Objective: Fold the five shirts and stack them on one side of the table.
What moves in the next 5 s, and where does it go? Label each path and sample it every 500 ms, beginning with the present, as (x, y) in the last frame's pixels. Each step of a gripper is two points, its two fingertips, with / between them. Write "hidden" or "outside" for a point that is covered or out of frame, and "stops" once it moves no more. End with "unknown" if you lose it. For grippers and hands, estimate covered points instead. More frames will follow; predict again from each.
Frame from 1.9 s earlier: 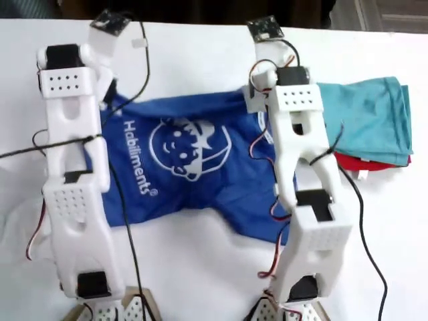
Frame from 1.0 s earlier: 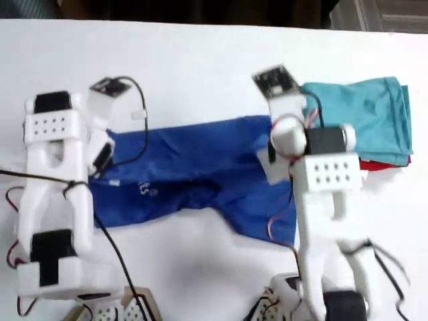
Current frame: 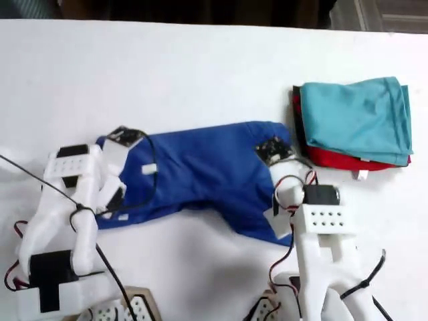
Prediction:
left gripper: (108, 217)/(102, 215) (111, 206)/(98, 203) (114, 196)/(93, 191) (116, 185)/(88, 180) (116, 156)/(89, 153) (110, 150)/(89, 148) (103, 147)/(96, 146) (86, 147)/(79, 148) (101, 123)/(88, 126) (91, 140)/(73, 144) (85, 144)/(64, 150)
right gripper: (282, 231)/(288, 229) (288, 212)/(298, 207) (294, 193)/(309, 184) (301, 173)/(319, 162) (273, 156)/(292, 146) (258, 146)/(279, 138) (254, 150)/(267, 144) (254, 146)/(261, 142) (255, 146)/(262, 142) (255, 144)/(263, 141) (255, 146)/(266, 141)

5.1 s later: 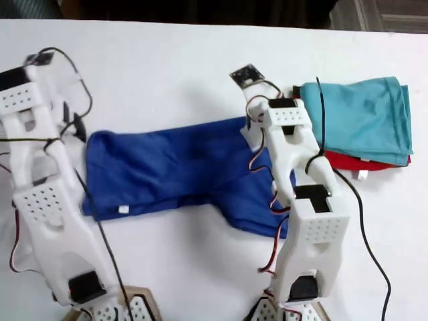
blue shirt: (195, 172) (195, 172) (195, 172) (195, 172) (195, 172) (195, 172) (194, 172) (194, 171) (191, 169) (186, 165) (185, 163)
left gripper: (84, 142)/(64, 148) (117, 175)/(88, 173) (129, 221)/(100, 211) (131, 227)/(102, 217) stops
right gripper: (255, 147)/(267, 142) (260, 169)/(276, 161) (275, 188)/(290, 180) (279, 202)/(296, 194) (275, 223)/(292, 213) (269, 244)/(285, 230) (263, 252)/(277, 237) (262, 240)/(271, 231) (264, 217)/(270, 213) (260, 172)/(266, 168) (257, 135)/(266, 131)

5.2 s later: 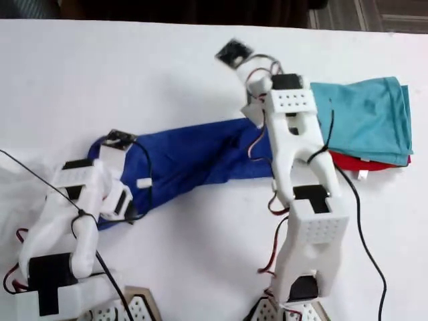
blue shirt: (185, 163) (185, 163) (185, 163) (185, 163) (185, 164) (184, 165) (184, 165) (180, 166) (170, 169) (160, 171) (172, 170)
left gripper: (132, 224)/(103, 217) (132, 224)/(103, 217) (133, 224)/(103, 217) (131, 218)/(101, 212) (123, 195)/(91, 197) (118, 192)/(88, 199) (113, 187)/(84, 197) (109, 192)/(82, 198) (91, 188)/(74, 191) (74, 184)/(65, 185) (112, 176)/(106, 175)
right gripper: (258, 125)/(269, 120) (251, 147)/(265, 140) (217, 150)/(231, 142) (227, 150)/(242, 142) (247, 172)/(261, 163) (254, 171)/(269, 162) (254, 167)/(269, 157) (261, 173)/(277, 163) (275, 185)/(291, 176) (289, 198)/(305, 189) (298, 219)/(315, 211)

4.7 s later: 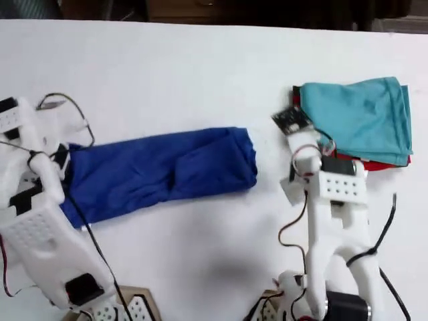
blue shirt: (156, 173) (183, 168) (196, 166) (202, 165) stops
left gripper: (67, 182)/(62, 182) (142, 172)/(136, 170) (195, 168)/(190, 164) (233, 160)/(221, 152) (235, 163)/(218, 153) (223, 181)/(211, 173) (230, 180)/(220, 173) (237, 179)/(229, 173) (244, 182)/(237, 176) (252, 186)/(245, 181) (250, 174)/(243, 169)
right gripper: (295, 203)/(311, 195) (300, 229)/(318, 221) (302, 235)/(320, 227) (302, 235)/(320, 228) (302, 235)/(320, 228) (304, 236)/(323, 230) (312, 238)/(330, 236) (319, 241)/(338, 242) stops

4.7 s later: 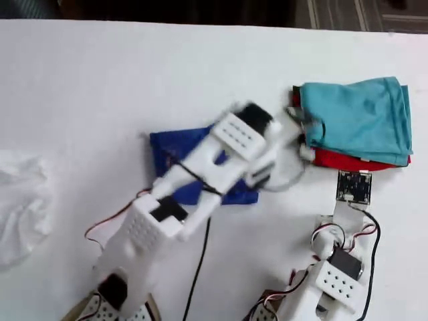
left gripper: (255, 188)/(248, 183) (247, 165)/(240, 160) (238, 141)/(232, 137) (241, 140)/(235, 136) (233, 135)/(227, 131) (217, 124)/(210, 120) (200, 112)/(193, 110) (185, 128)/(177, 125) (171, 139)/(163, 136) (167, 137)/(158, 135) (164, 141)/(154, 139)
right gripper: (320, 241)/(340, 243) (319, 241)/(338, 243) (317, 240)/(337, 242) (317, 240)/(336, 241) (316, 235)/(335, 236) (314, 227)/(333, 228) (312, 219)/(331, 219) (273, 209)/(291, 204) (246, 201)/(262, 193) (257, 190)/(272, 185) (254, 154)/(271, 150)

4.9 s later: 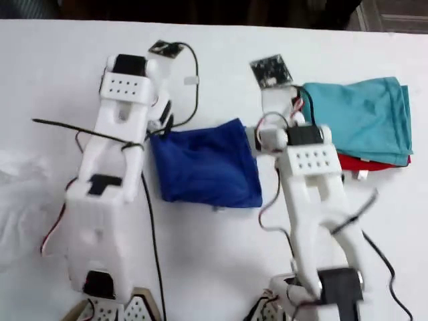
left gripper: (165, 136)/(154, 134) (164, 163)/(155, 159) (164, 189)/(156, 185) (165, 189)/(158, 184) (169, 157)/(162, 153) (171, 149)/(163, 146) (170, 146)/(161, 143) (158, 127)/(146, 124) (136, 142)/(123, 139) (121, 167)/(108, 165) (105, 173)/(92, 172)
right gripper: (255, 154)/(272, 151) (251, 150)/(266, 147) (247, 145)/(260, 142) (248, 136)/(260, 133) (246, 184)/(257, 179) (245, 216)/(256, 211) (251, 211)/(261, 206) (248, 179)/(261, 174) (239, 161)/(259, 155) (225, 165)/(248, 157) (219, 166)/(240, 157)

